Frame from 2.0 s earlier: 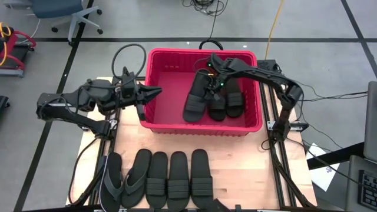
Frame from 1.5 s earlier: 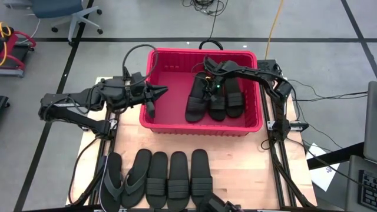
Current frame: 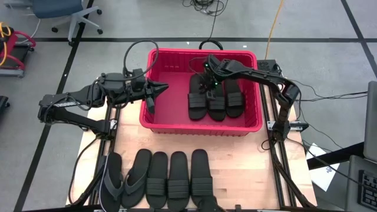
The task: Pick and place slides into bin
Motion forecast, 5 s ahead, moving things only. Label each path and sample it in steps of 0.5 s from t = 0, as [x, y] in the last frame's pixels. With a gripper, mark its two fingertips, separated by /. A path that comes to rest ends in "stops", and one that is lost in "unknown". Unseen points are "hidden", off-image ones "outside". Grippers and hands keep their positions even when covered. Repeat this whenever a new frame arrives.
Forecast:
robot's left gripper: [168, 85]/[169, 86] [162, 88]/[162, 89] [160, 103]/[160, 103] [155, 115]/[155, 115] [184, 129]/[184, 129] [208, 157]/[208, 157] [196, 170]/[197, 174] [200, 172]/[201, 184] [200, 177]/[200, 187] [202, 186]/[201, 190] [202, 190]/[202, 190]
robot's right gripper: [199, 92]/[198, 88] [198, 94]/[198, 94] [204, 108]/[204, 108] [231, 118]/[231, 118] [249, 126]/[249, 126] [260, 136]/[260, 136] stops

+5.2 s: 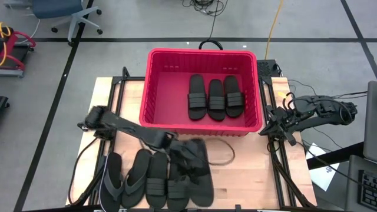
black slide sandal: [200, 173] [187, 129] [175, 84] [175, 84] [174, 96] [178, 97] stops
robot's left gripper: [197, 183]/[197, 183] [174, 117]/[174, 117] [172, 87]/[172, 87] [179, 94]/[179, 94] [175, 101]/[175, 101] [178, 104]/[178, 104] [177, 99]/[177, 101] [182, 87]/[182, 94] [202, 113]/[201, 114] [219, 122]/[219, 122] [195, 119]/[195, 119]
robot's right gripper: [260, 135]/[260, 135] [260, 135]/[260, 135] [255, 123]/[255, 123] [254, 117]/[254, 117] [254, 118]/[254, 118] [254, 117]/[254, 117] [254, 117]/[254, 117] [254, 117]/[254, 117] [254, 116]/[254, 116] [259, 119]/[259, 119] [251, 119]/[251, 119]

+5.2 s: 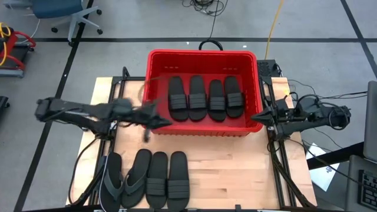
robot's left gripper: [172, 123]/[172, 123] [156, 120]/[156, 120] [153, 119]/[153, 119] [153, 119]/[153, 119] [153, 119]/[153, 119] [153, 119]/[153, 119] [153, 119]/[153, 119] [153, 119]/[153, 119] [153, 119]/[153, 119] [152, 117]/[152, 118] [148, 113]/[148, 113]
robot's right gripper: [251, 118]/[251, 118] [251, 115]/[251, 115] [251, 116]/[251, 116] [252, 116]/[252, 116] [252, 115]/[252, 115] [253, 117]/[253, 117] [253, 116]/[253, 116] [253, 118]/[253, 118] [241, 118]/[241, 118] [231, 140]/[231, 140] [225, 141]/[225, 141]

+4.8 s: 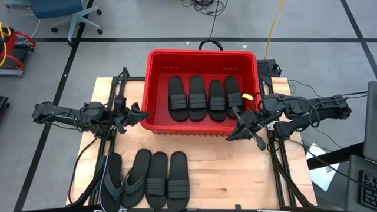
black slide sandal: [178, 182] [178, 182] [178, 182] [178, 182] [178, 182] [178, 182] [178, 182] [180, 181] [181, 176] [184, 156] [190, 128]
robot's left gripper: [150, 115]/[149, 116] [150, 120]/[149, 120] [147, 137]/[146, 137] [161, 168]/[161, 168] [172, 175]/[171, 178] [172, 174]/[169, 183] [175, 179]/[173, 186] [175, 188]/[175, 189] [174, 191]/[174, 191] [182, 167]/[182, 167] [187, 102]/[187, 102]
robot's right gripper: [229, 140]/[229, 140] [213, 148]/[213, 148] [189, 165]/[187, 160] [202, 150]/[201, 149] [214, 147]/[213, 146] [215, 148]/[212, 143] [213, 145]/[211, 140] [213, 145]/[211, 140] [212, 145]/[210, 139] [213, 146]/[211, 140] [225, 124]/[223, 117]

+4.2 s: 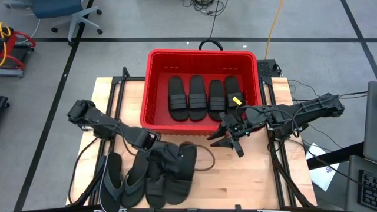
black slide sandal: [181, 174] [187, 145] [192, 116] [197, 93] [195, 93] [194, 92] [196, 87] [203, 78] [217, 83] [224, 87] [229, 90]
robot's left gripper: [176, 182]/[176, 183] [185, 139]/[185, 139] [191, 98]/[191, 98] [198, 97]/[198, 97] [198, 100]/[198, 100] [199, 100]/[199, 100] [197, 105]/[197, 106] [171, 100]/[171, 108] [147, 108]/[145, 118] [147, 99]/[147, 109] [148, 100]/[147, 110]
robot's right gripper: [212, 144]/[209, 139] [217, 138]/[214, 132] [222, 120]/[220, 113] [217, 105]/[218, 99] [217, 98]/[218, 93] [209, 99]/[210, 94] [209, 95]/[209, 95] [215, 84]/[215, 84] [225, 87]/[225, 87] [238, 88]/[238, 88] [235, 89]/[236, 89]

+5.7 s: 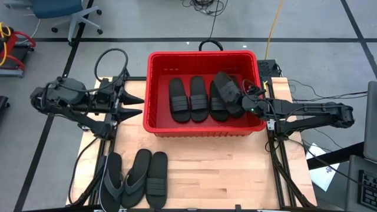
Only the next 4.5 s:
robot's left gripper: [144, 102]/[143, 112] [142, 103]/[140, 112] [142, 108]/[138, 117] [141, 111]/[137, 121] [146, 90]/[147, 101] [159, 78]/[163, 87] [160, 76]/[162, 85] [157, 70]/[160, 78] [157, 66]/[160, 74] [157, 66]/[160, 74]
robot's right gripper: [230, 91]/[233, 93] [226, 97]/[231, 101] [224, 102]/[229, 107] [219, 88]/[219, 89] [236, 68]/[240, 63] [237, 80]/[238, 74] [232, 95]/[232, 88] [233, 99]/[232, 93] [232, 103]/[233, 98] [230, 111]/[230, 107]

